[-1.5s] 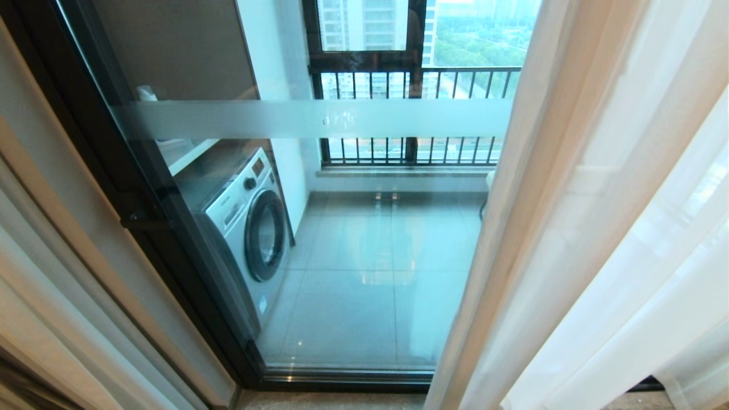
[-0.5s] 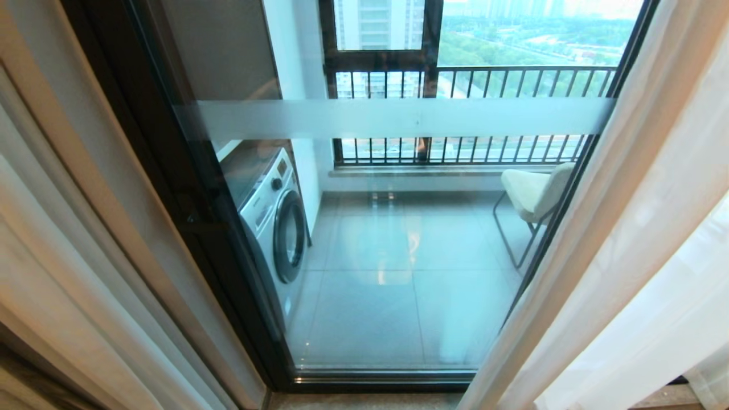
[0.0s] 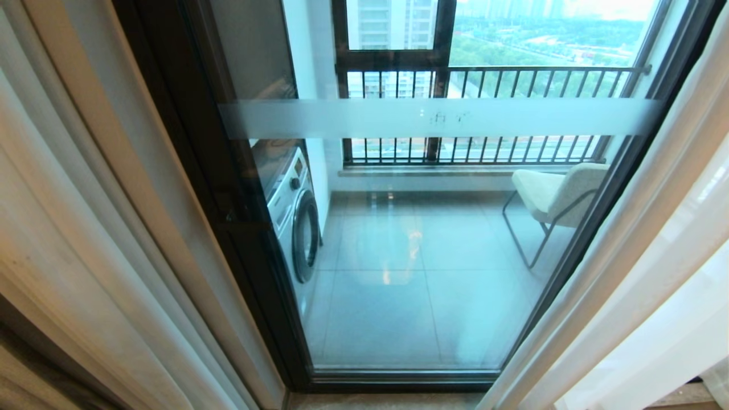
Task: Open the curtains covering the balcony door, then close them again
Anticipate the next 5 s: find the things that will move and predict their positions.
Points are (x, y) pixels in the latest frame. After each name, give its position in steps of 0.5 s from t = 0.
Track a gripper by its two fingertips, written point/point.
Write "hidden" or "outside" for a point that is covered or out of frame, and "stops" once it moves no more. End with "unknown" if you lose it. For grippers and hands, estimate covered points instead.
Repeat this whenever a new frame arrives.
robot's left gripper: outside outside outside outside outside outside outside outside outside/(8, 256) outside/(20, 214) outside/(15, 167)

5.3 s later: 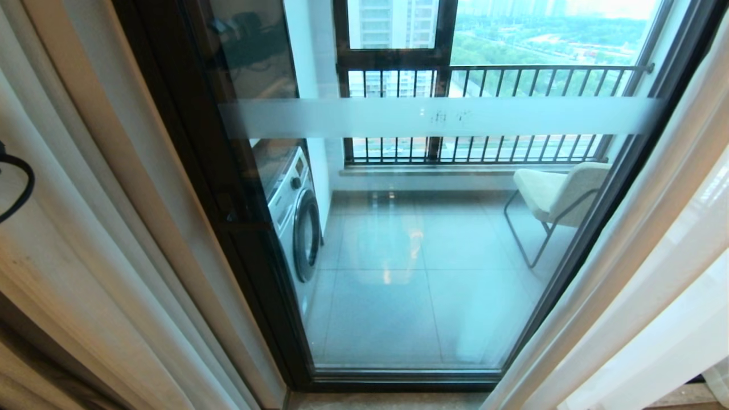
white sheer curtain: (89, 243) (89, 243) (89, 242) (89, 240) (89, 237) (90, 232) (95, 227) stops
white sheer curtain: (654, 259) (654, 259) (654, 259) (654, 259) (654, 259) (654, 259) (654, 259) (653, 257) (649, 251) (630, 223) (608, 202)
robot's left gripper: outside/(9, 143) outside/(3, 123) outside/(11, 122) outside outside outside/(2, 98) (19, 77)/(21, 76) (34, 62)/(36, 61) (38, 55)/(41, 55) (44, 55)/(46, 54) (45, 53)/(47, 53)

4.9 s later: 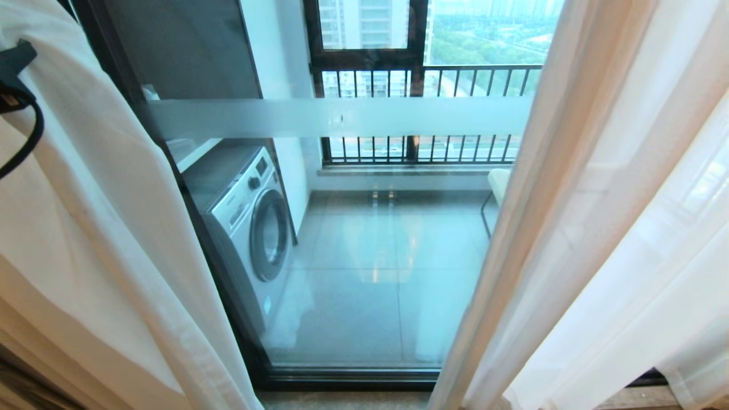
white sheer curtain: (98, 226) (97, 228) (98, 230) (100, 230) (105, 228) (111, 226) (105, 239) (110, 239) (116, 237) stops
white sheer curtain: (612, 203) (581, 196) (551, 194) (525, 192) (492, 189) (461, 184) (433, 180) (418, 175) (410, 173) (401, 171) (402, 171)
robot's left gripper: (44, 54)/(46, 53) (50, 53)/(52, 53) (52, 54)/(54, 53) (61, 49)/(63, 48) (81, 32)/(83, 31) (96, 30)/(98, 29) (98, 32)/(100, 31) (100, 32)/(102, 31) stops

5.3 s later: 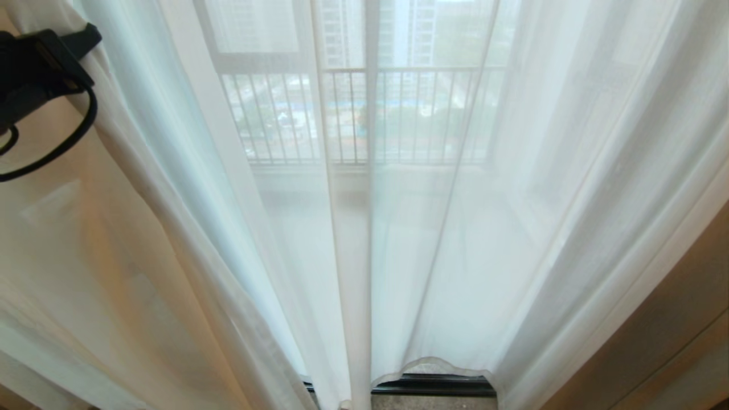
white sheer curtain: (118, 243) (132, 233) (150, 223) (170, 214) (185, 210) (189, 210) (180, 212) (131, 237) (101, 269) (95, 273) (92, 273)
white sheer curtain: (404, 171) (421, 171) (438, 171) (453, 172) (462, 173) (465, 173) (460, 173) (426, 171) (402, 171) (397, 171) (395, 171)
robot's left gripper: (111, 38)/(113, 37) (170, 37)/(171, 36) (227, 33)/(228, 32) (282, 42)/(283, 42) (316, 55)/(318, 54) (321, 63)/(322, 62) (296, 67)/(322, 63) (148, 32)/(204, 23) (46, 48)/(124, 34) (11, 142)/(99, 128) (23, 155)/(68, 149)

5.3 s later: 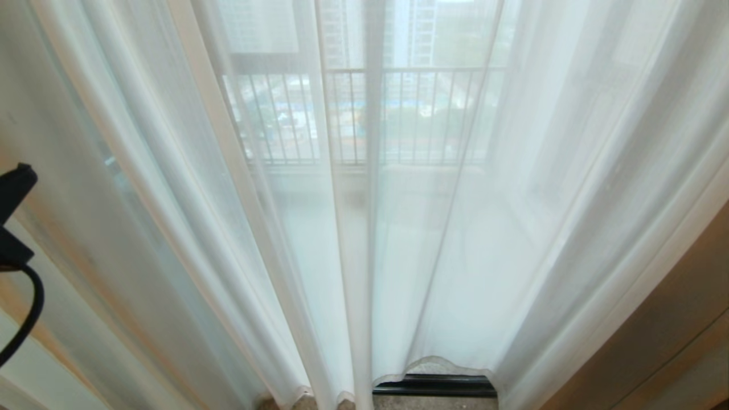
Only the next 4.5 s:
white sheer curtain: (91, 273) (95, 269) stops
robot's left gripper: (41, 174)/(44, 173) (21, 266)/(23, 265) (4, 332)/(6, 332) (2, 389)/(5, 389) outside outside outside outside stops

